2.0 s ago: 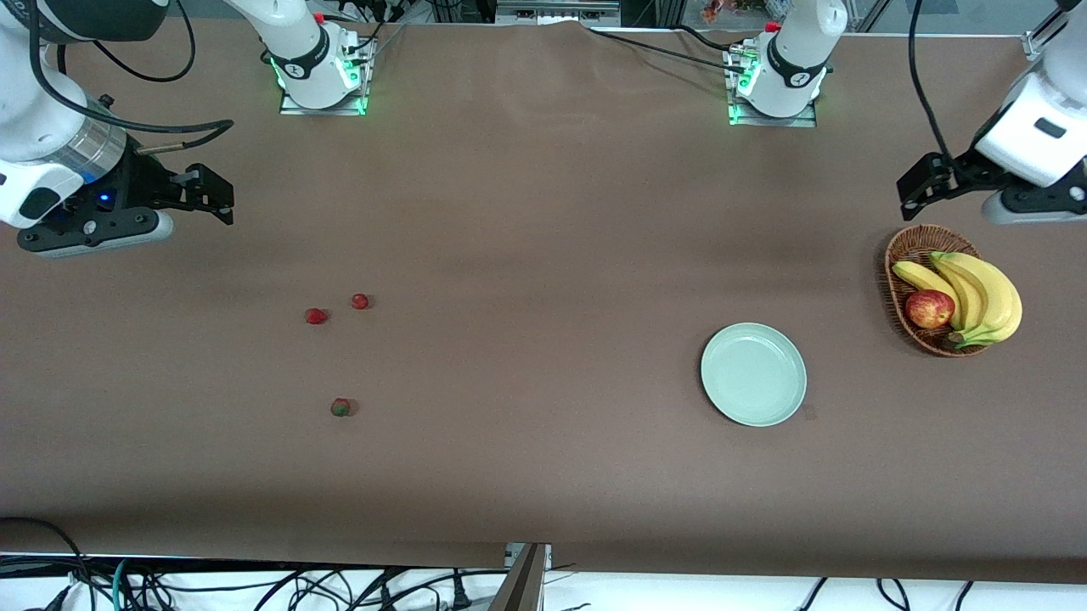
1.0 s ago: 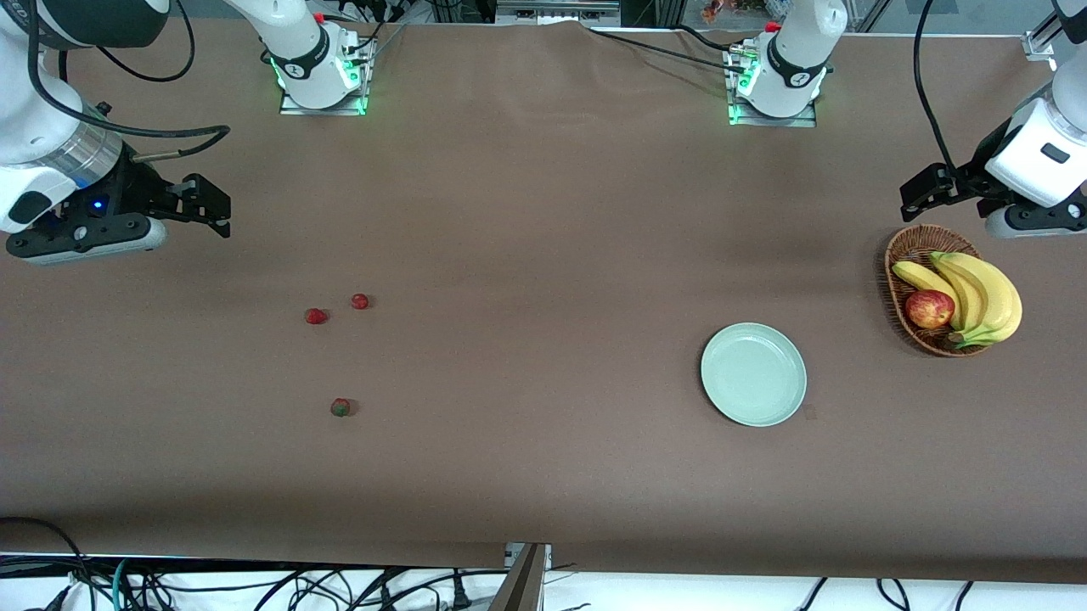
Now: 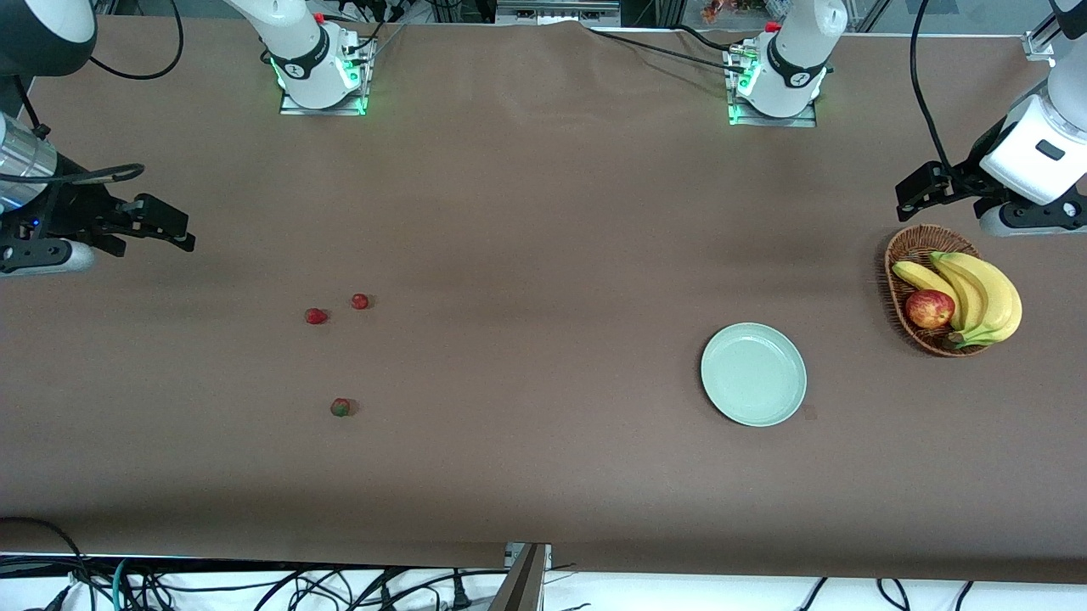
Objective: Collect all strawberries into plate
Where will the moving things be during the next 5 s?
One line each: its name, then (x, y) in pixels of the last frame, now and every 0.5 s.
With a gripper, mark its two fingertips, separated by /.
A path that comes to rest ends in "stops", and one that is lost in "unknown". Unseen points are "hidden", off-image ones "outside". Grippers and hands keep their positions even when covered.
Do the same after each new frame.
small red strawberry: (360, 300) (360, 300) hidden hidden hidden (360, 300) (411, 299) (494, 295) (578, 289) (636, 286) (638, 290)
robot's right gripper: (127, 252)/(191, 248) (175, 275)/(233, 270) (291, 312)/(339, 306) (332, 301)/(376, 296) (337, 300)/(376, 297) (351, 299)/(367, 298) (364, 303)/(378, 302) (479, 292)/(495, 292) (607, 277)/(621, 278) (629, 283)/(642, 285) (618, 288)/(649, 292)

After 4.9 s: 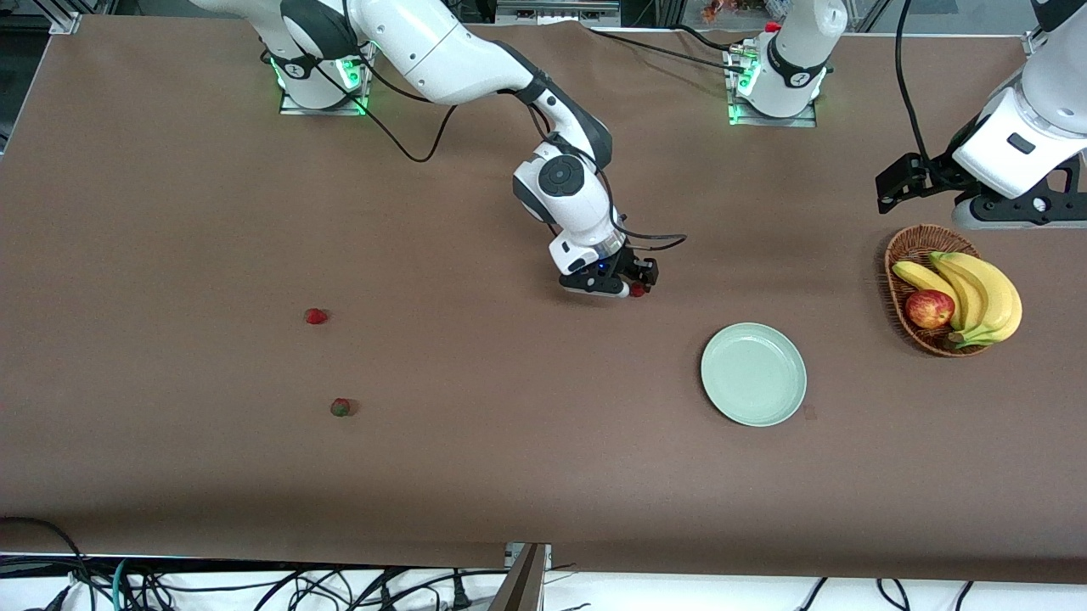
small red strawberry: (637, 290) (647, 289) hidden hidden hidden hidden hidden hidden hidden hidden (754, 363)
robot's left gripper: (882, 207)/(952, 206) (839, 236)/(901, 236) (734, 287)/(786, 290) (637, 299)/(682, 305) (626, 290)/(668, 293) (639, 289)/(662, 290) (647, 288)/(664, 290) (726, 317)/(743, 325) (756, 352)/(769, 366) (746, 348)/(770, 375) (751, 324)/(788, 357)
robot's right gripper: (620, 286)/(648, 290) (586, 305)/(630, 311) (495, 343)/(544, 342) (387, 376)/(436, 363) (313, 402)/(361, 384) (321, 405)/(362, 391) (339, 400)/(351, 396) (391, 377)/(393, 377) (390, 377)/(397, 375) (328, 410)/(365, 396) (334, 416)/(364, 405)

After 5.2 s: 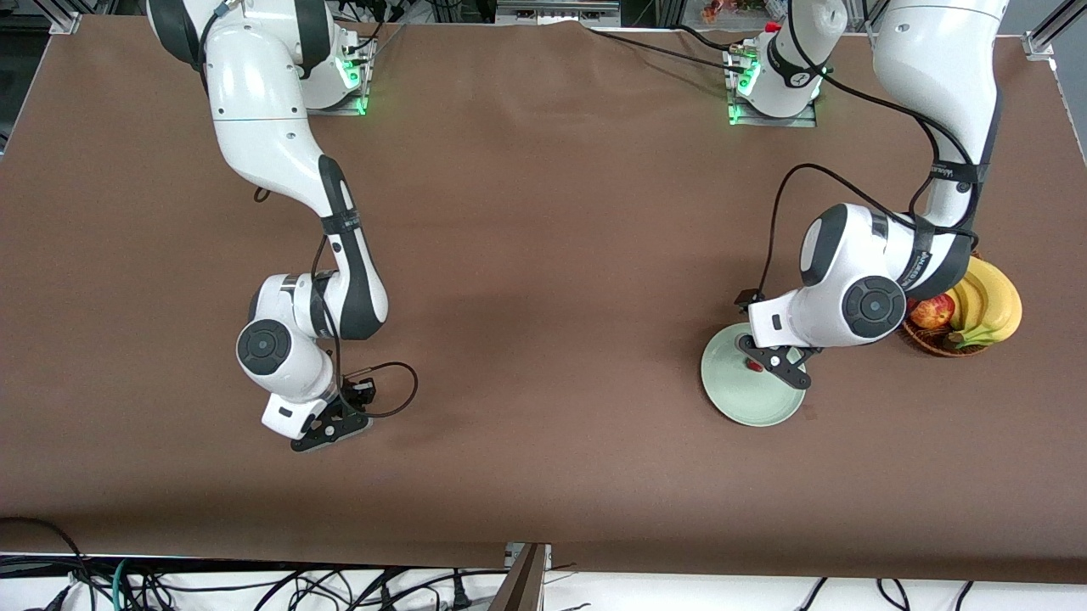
strawberry with green top: hidden hidden hidden hidden (642, 344) (630, 372) (629, 375) (628, 379) (627, 381) stops
robot's left gripper: (745, 310)/(785, 338) (735, 301)/(778, 321) (732, 297)/(777, 314) (732, 296)/(777, 313) (730, 295)/(775, 312) (692, 310)/(736, 330) (641, 353)/(684, 377) (621, 359)/(661, 384) (617, 368)/(652, 390) (625, 377)/(640, 386) (637, 372)/(651, 381)
robot's right gripper: (343, 415)/(360, 409) (414, 383)/(430, 380) (542, 336)/(557, 337) (610, 315)/(626, 317) (563, 326)/(602, 333) (422, 362)/(469, 356) (312, 354)/(357, 341) (279, 322)/(319, 310) (291, 316)/(323, 307) (302, 318)/(327, 310) (307, 318)/(323, 313)

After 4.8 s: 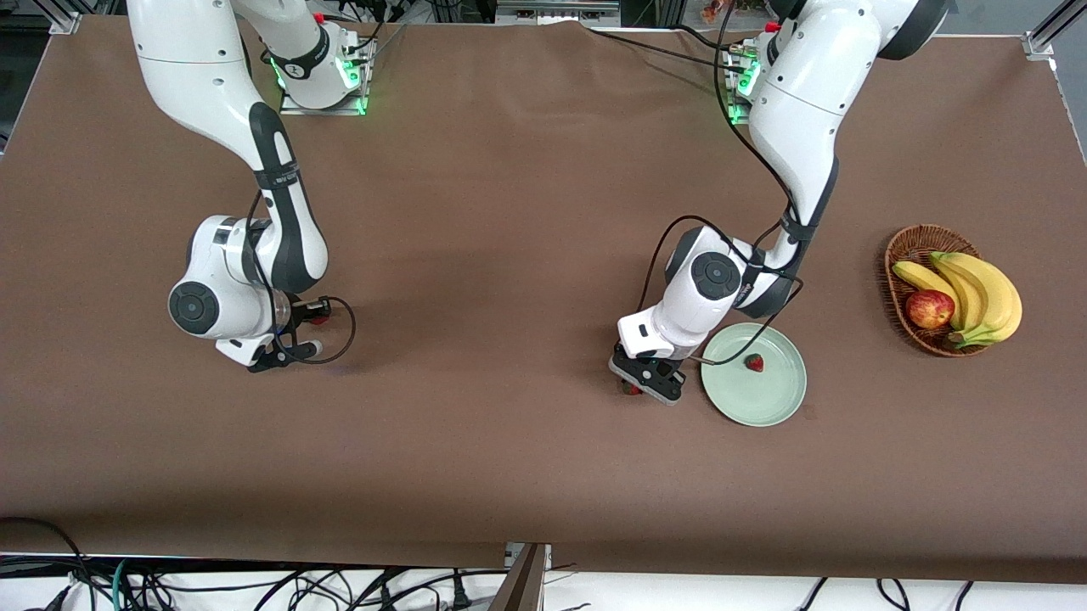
strawberry with green top: (632, 387) hidden hidden hidden hidden hidden hidden hidden (746, 373) stops
small red strawberry: (318, 316) (329, 318) (391, 325) (513, 318) (624, 313) (645, 321) (667, 329) (676, 333) (676, 333) hidden hidden
robot's left gripper: (627, 379)/(641, 388) (674, 342)/(689, 351) (754, 358)/(767, 371) (742, 356)/(764, 383) (741, 351)/(771, 388) (738, 348)/(769, 385) (712, 333)/(747, 366) (686, 325)/(724, 353) (669, 323)/(709, 345) (653, 317)/(691, 339) (662, 324)/(692, 342)
robot's right gripper: (306, 318)/(323, 313) (314, 320)/(329, 315) (382, 326)/(400, 323) (540, 312)/(557, 316) (617, 309)/(631, 315) (615, 307)/(636, 316) (606, 301)/(643, 316) (589, 314)/(628, 327) (489, 341)/(536, 346) (309, 296)/(366, 294) (259, 248)/(318, 242)

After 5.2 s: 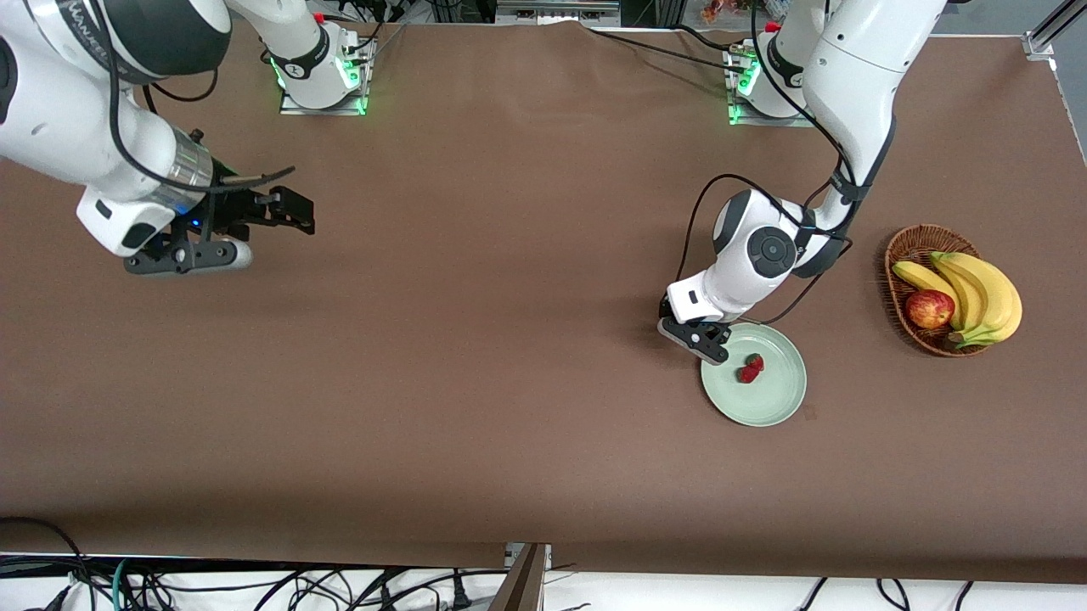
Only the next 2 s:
robot's left gripper: (667, 327)/(687, 340) (671, 328)/(686, 337) (729, 331)/(745, 342) (732, 332)/(759, 355) (730, 326)/(769, 358)
robot's right gripper: (249, 236)/(309, 230) (216, 221)/(278, 213) (175, 215)/(242, 208) (158, 214)/(224, 208) (156, 225)/(223, 219)

